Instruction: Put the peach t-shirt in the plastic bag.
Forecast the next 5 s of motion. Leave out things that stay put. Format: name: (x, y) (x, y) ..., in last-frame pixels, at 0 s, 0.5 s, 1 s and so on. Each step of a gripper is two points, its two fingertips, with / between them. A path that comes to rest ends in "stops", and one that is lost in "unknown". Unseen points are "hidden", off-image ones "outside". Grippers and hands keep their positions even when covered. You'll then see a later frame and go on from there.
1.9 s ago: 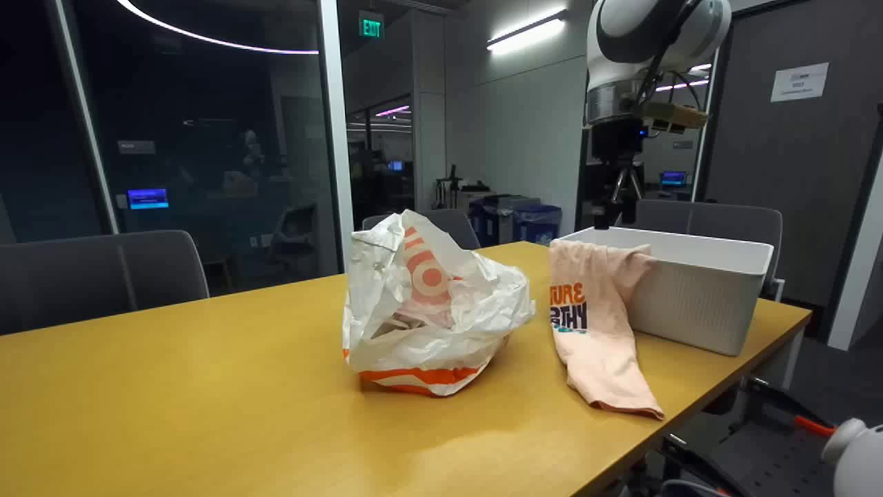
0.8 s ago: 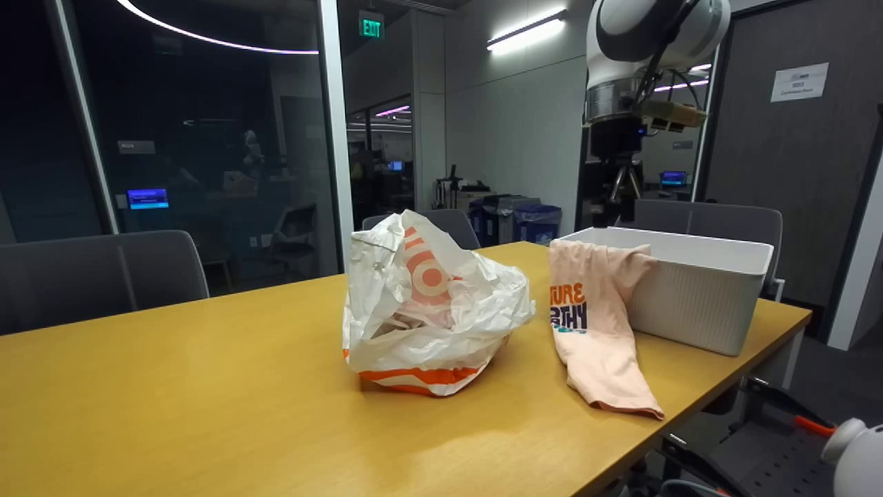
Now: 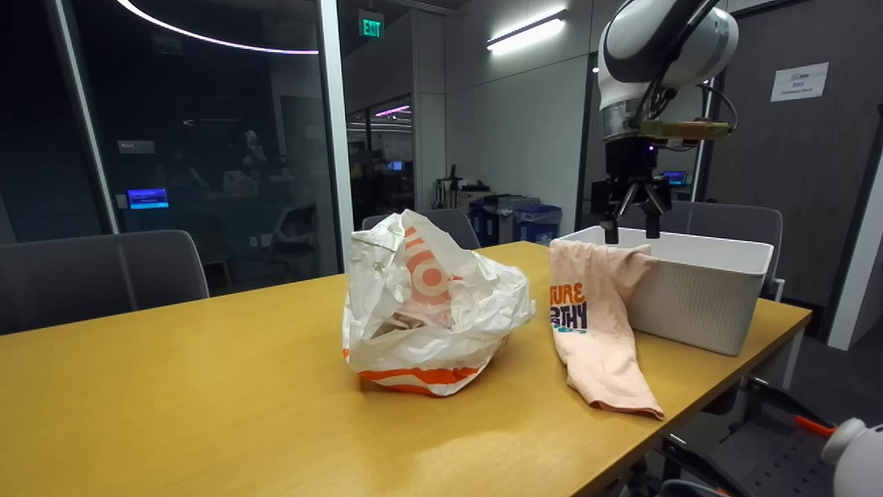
gripper: (652, 238)/(615, 245) (652, 242)/(613, 248) (640, 247)/(599, 255) (659, 227)/(617, 240) (682, 223)/(637, 238) (670, 242)/(623, 250) (673, 250)/(625, 254) (669, 260)/(621, 261) (646, 272)/(624, 271) (635, 270)/(633, 270) (621, 222)/(620, 221)

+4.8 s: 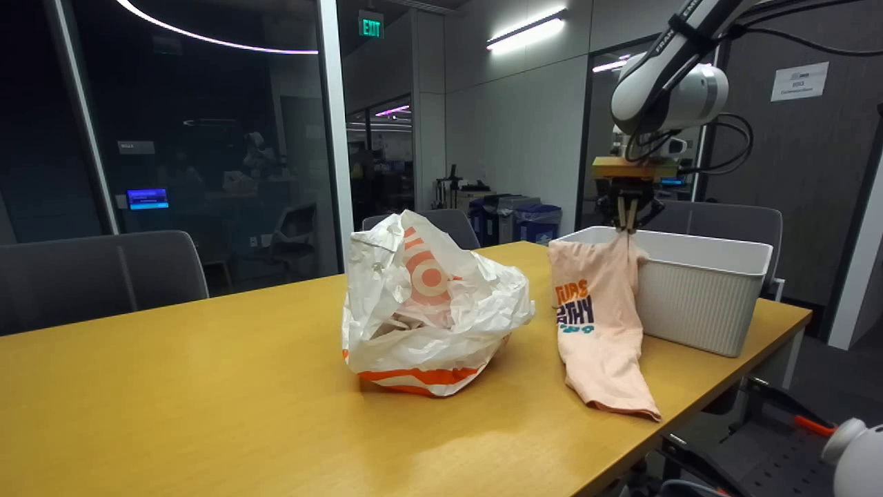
peach t-shirt: (600, 315) (603, 293) (606, 271) (607, 281) (609, 300) (607, 306) (605, 310) (603, 314) stops
gripper: (626, 243)/(625, 243) (613, 192)/(612, 192) (616, 153)/(615, 152) (621, 191)/(619, 191) (615, 255)/(614, 255) (581, 247)/(580, 247) (591, 287)/(590, 288) (613, 298)/(608, 301) (617, 297)/(605, 305) (621, 286)/(591, 300) (618, 304)/(584, 318)

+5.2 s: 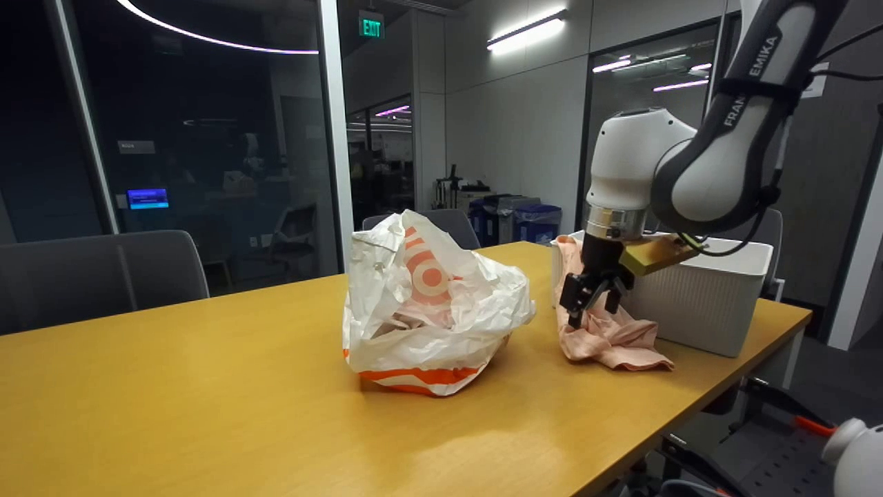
peach t-shirt: (602, 318) (600, 316) (595, 312) (591, 308) (590, 303) (593, 287) (595, 269) (588, 250) (587, 215) (595, 168) (581, 143)
gripper: (608, 312)/(575, 327) (606, 300)/(574, 318) (615, 326)/(584, 350) (598, 332)/(571, 351) (595, 332)/(586, 338) (597, 309)/(596, 309) (597, 280)/(596, 280) (580, 249)/(579, 249) (558, 191)/(557, 191) (597, 123)/(596, 123) (577, 98)/(576, 98)

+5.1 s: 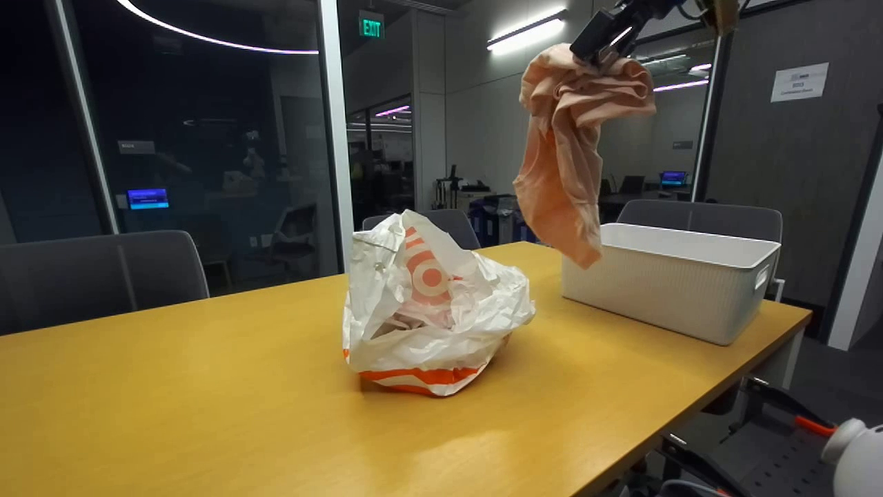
peach t-shirt: (574, 139) (556, 117) (518, 147) (478, 181) (445, 214) (454, 248) (461, 280) (447, 294) (431, 296) (434, 311) (439, 308)
gripper: (574, 88)/(573, 87) (562, 51)/(562, 50) (499, 44)/(498, 44) (440, 117)/(439, 118) (445, 170)/(445, 170) (460, 220)/(459, 221) (454, 268)/(454, 269) (436, 289)/(436, 290) (418, 292)/(417, 293) (434, 310)/(429, 323) (447, 283)/(436, 309)

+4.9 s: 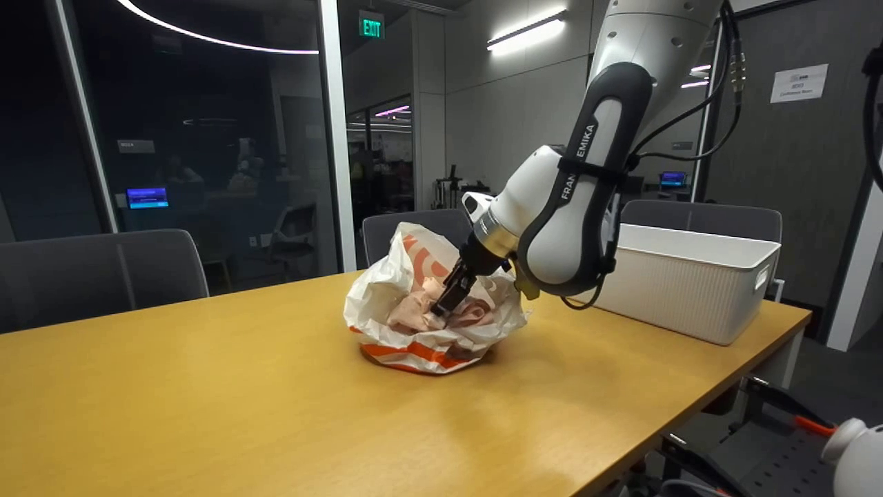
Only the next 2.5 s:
gripper: (445, 288)/(435, 313) (459, 267)/(449, 290) (470, 269)/(458, 286) (479, 261)/(467, 277) (482, 265)/(472, 283) (485, 254)/(478, 271)

